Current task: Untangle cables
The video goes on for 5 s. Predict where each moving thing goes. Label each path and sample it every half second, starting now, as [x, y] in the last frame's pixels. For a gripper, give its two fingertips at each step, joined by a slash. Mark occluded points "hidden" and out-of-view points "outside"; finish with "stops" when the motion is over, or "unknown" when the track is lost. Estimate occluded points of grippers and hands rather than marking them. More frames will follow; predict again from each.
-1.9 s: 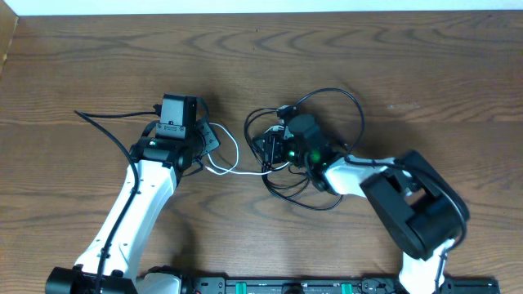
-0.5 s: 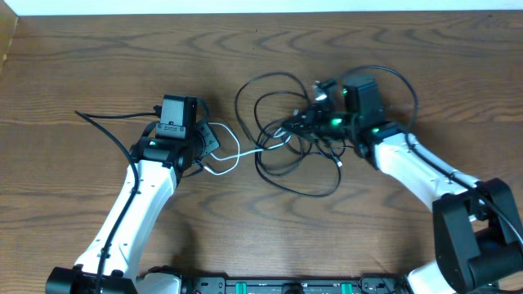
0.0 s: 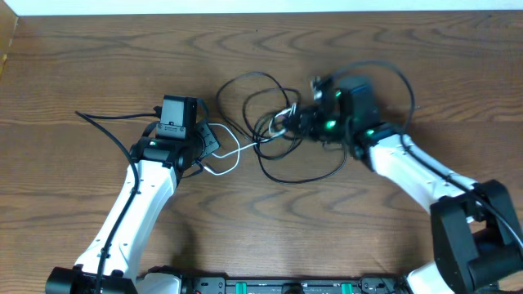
white cable: [247, 142] [247, 142] [245, 144] [244, 146] [245, 144] [246, 142] [239, 139] [221, 136] [203, 133] [206, 131] [209, 129]
tangled black cables: [276, 131] [275, 131] [275, 132] [274, 133] [275, 132] [276, 132] [273, 134] [262, 139] [252, 144] stops
robot's left gripper: [203, 141]/[204, 140] [203, 141]/[204, 140] [203, 141]/[204, 140] [203, 141]/[204, 140] [203, 144]/[204, 143] [199, 147]/[201, 146] [182, 132]/[183, 131] [164, 128]/[165, 127] [164, 129]/[165, 128] [167, 129]/[168, 128] [183, 128]/[184, 127]
robot's right gripper: [283, 123]/[283, 123] [279, 105]/[279, 105] [254, 129]/[254, 129] [275, 122]/[275, 122] [324, 84]/[324, 84] [363, 86]/[367, 95] [303, 125]/[318, 127] [258, 160]/[276, 150] [224, 178]/[237, 154] [211, 176]/[221, 152] [207, 173]/[210, 164]

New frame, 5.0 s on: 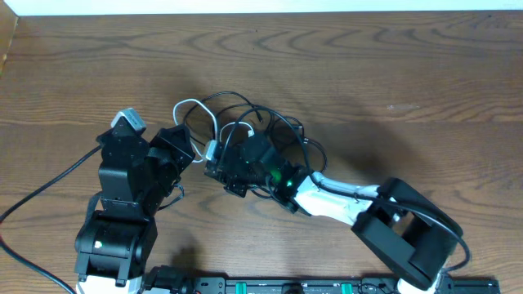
white cable: [209, 129] [205, 144] [234, 125] [260, 101] [256, 105] [263, 98] [272, 93] [275, 93] [275, 105] [265, 113] [261, 112]
tangled black cables: [254, 144] [254, 151] [266, 148] [282, 144] [284, 147] [285, 146] [286, 145] [286, 145] [284, 145] [281, 149] [279, 149]
robot's left gripper: [183, 128]/[184, 127] [164, 131]/[165, 129] [168, 152]/[185, 129] [177, 156]/[194, 134] [210, 130]/[231, 123] [246, 133]/[266, 139] [249, 124]/[272, 133] [256, 115]/[267, 118] [257, 111]/[258, 112] [247, 106]/[249, 106] [247, 106]/[249, 106]
robot's right gripper: [207, 173]/[210, 164] [212, 165]/[212, 165] [250, 114]/[250, 114] [270, 89]/[270, 89] [257, 91]/[257, 91] [290, 68]/[290, 68] [293, 71]/[293, 71] [296, 75]/[296, 75] [305, 83]/[316, 79] [281, 122]/[301, 115] [262, 137]/[276, 133]

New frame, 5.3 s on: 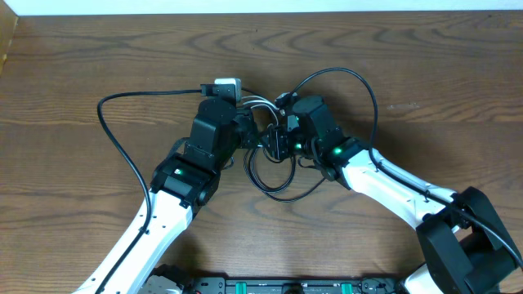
white cable: [259, 114] [251, 117] [247, 118] [247, 118] [247, 116] [243, 112] [255, 133] [237, 140] [236, 143] stops
tangled black cables: [278, 149] [271, 149] [268, 144] [268, 143] [266, 143] [260, 145] [296, 130] [308, 123] [302, 126] [285, 133] [281, 134]
robot's left gripper: [246, 108]/[248, 108] [246, 112]/[247, 112] [243, 120]/[245, 120] [244, 118]/[245, 118] [247, 107]/[248, 107] [254, 105]/[256, 105] [250, 151]/[251, 151] [179, 142]/[181, 141] [209, 142]/[210, 142] [215, 144]/[217, 144] [237, 151]/[237, 151]
robot's right gripper: [259, 136]/[271, 133] [250, 132]/[257, 129] [255, 115]/[255, 115] [270, 117]/[279, 118] [267, 139]/[283, 137] [274, 142]/[274, 142] [370, 112]/[370, 112] [376, 117]/[378, 118] [329, 113]/[347, 114] [281, 131]/[309, 130] [302, 126]/[302, 126]

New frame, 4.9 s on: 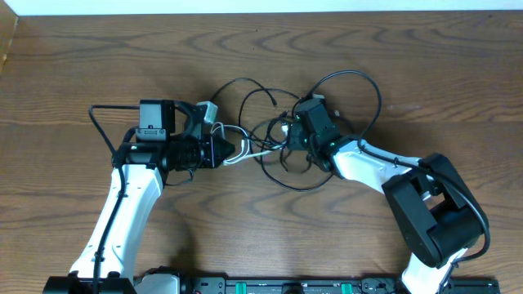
white cable: [242, 145] [219, 147] [180, 158] [215, 141] [242, 136] [228, 151] [200, 175] [192, 177] [196, 174] stops
tangled black cables: [278, 136] [294, 126] [304, 120] [304, 120] [304, 120] [304, 120] [304, 120] [304, 120] [304, 120] [307, 119] [310, 119]
robot's left gripper: [233, 148]/[234, 148] [206, 138]/[208, 138] [162, 141]/[164, 140] [208, 134]/[209, 134] [237, 124]/[239, 124] [194, 159]/[196, 159] [166, 164]/[167, 163] [171, 142]/[172, 141] [190, 141]/[195, 137] [181, 163]/[205, 145] [142, 164]/[174, 139]
robot's right gripper: [296, 128]/[298, 128] [368, 123]/[368, 123] [381, 123]/[381, 123] [373, 120]/[385, 125] [368, 118]/[385, 126] [366, 117]/[386, 126] [365, 117]/[386, 126] [365, 117]/[386, 127] [364, 117]/[387, 127] [361, 115]/[391, 128] [343, 101]/[377, 112]

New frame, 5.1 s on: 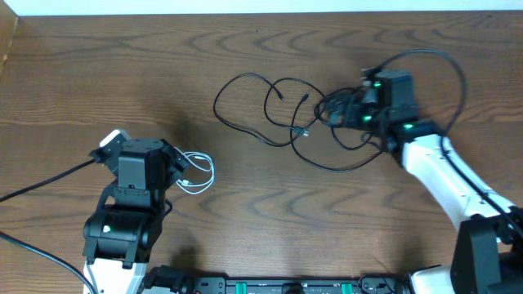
white cable: [194, 171] [193, 171] [193, 172] [192, 172] [206, 173] [230, 174] [247, 172] [245, 176] [250, 184] [273, 176] [292, 168]
robot's left gripper: [135, 173]/[167, 146] [125, 190]/[153, 153] [119, 203]/[141, 162] [115, 208]/[138, 167] [114, 211]/[137, 170] [114, 212]/[137, 171] [114, 212]/[137, 171] [114, 214]/[137, 173] [114, 214]/[137, 174] [116, 210]/[139, 169] [157, 197]/[178, 160]
robot's right gripper: [323, 103]/[356, 109] [241, 147]/[268, 127] [209, 155]/[237, 138] [202, 179]/[224, 159] [209, 169]/[213, 165] [241, 170]/[241, 170] [264, 163]/[273, 158] [255, 177]/[266, 167] [266, 168]/[266, 168] [297, 164]/[297, 164] [321, 143]/[321, 143]

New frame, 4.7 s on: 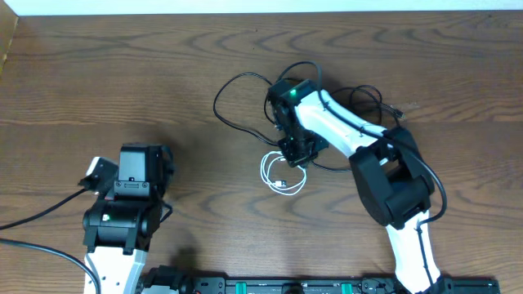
white cable: [282, 173] [299, 164] [290, 181] [289, 181] [300, 177] [319, 171] [387, 154] [472, 135] hidden hidden hidden
robot's left gripper: [135, 200]/[156, 161] [162, 198]/[183, 161] [164, 200]/[185, 163] stops
robot's right gripper: [304, 164]/[304, 164] [325, 144]/[325, 144] [287, 179]/[303, 173] [291, 183]/[324, 173] [305, 181]/[305, 181] [318, 175]/[319, 175] [396, 139]/[398, 139] outside outside outside outside

